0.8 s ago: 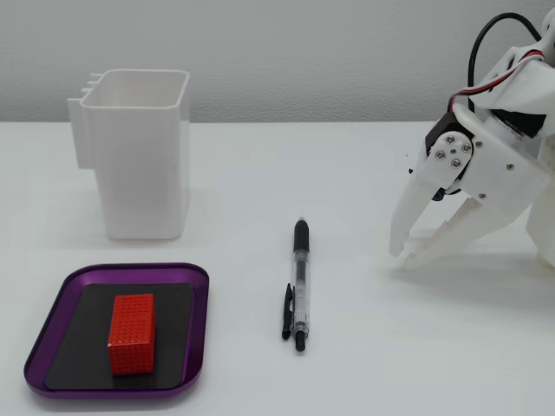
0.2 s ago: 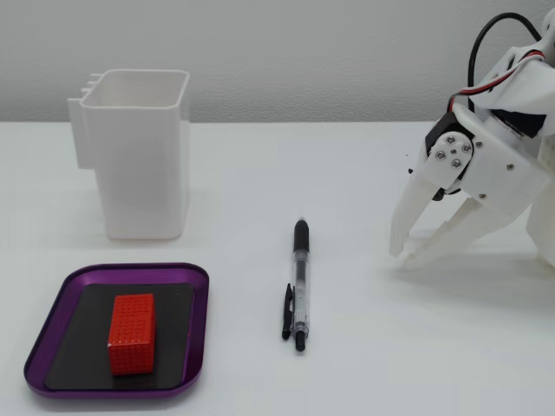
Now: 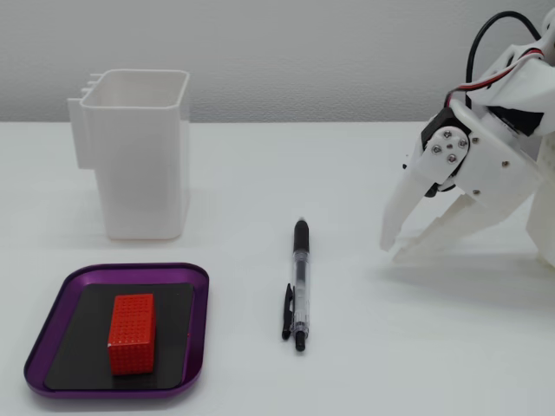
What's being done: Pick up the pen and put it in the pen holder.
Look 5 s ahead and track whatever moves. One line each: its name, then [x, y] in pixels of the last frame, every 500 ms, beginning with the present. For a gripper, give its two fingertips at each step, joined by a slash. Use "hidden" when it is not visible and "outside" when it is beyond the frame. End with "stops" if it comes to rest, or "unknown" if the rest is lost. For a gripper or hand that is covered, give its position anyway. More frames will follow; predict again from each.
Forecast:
black and clear pen: [300, 284] [300, 284] [300, 284] [300, 284] [306, 285] [313, 285] [312, 287] [316, 263] [333, 331] [349, 414] [349, 414]
white robot gripper: [385, 250]/[395, 261] [350, 221]/[364, 232] [297, 228]/[340, 237] [272, 246]/[334, 255] [276, 271]/[337, 278] [276, 299]/[336, 303] [285, 300]/[331, 301] [299, 269]/[333, 269] [291, 184]/[315, 190] [289, 190]/[330, 204] [304, 311]/[387, 327]

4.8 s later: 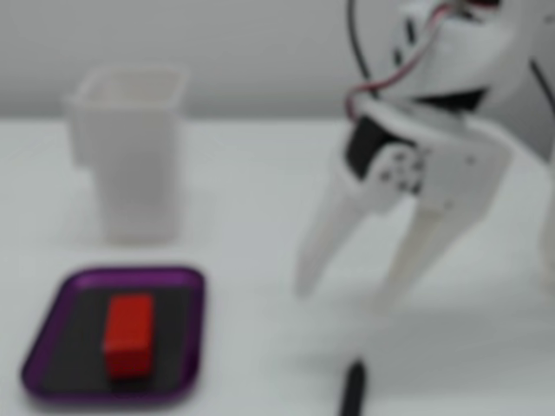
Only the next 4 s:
black and clear pen: [349, 414] [349, 414] [349, 414] [349, 414] [330, 414] [300, 414] [303, 414] [341, 414] [173, 128]
white robot gripper: [302, 296]/[381, 310] [308, 334]/[395, 353] [314, 371]/[410, 395] [314, 343]/[405, 369] [309, 338]/[407, 353] [324, 389]/[430, 403] [254, 346]/[356, 365] [320, 414]/[368, 414] outside

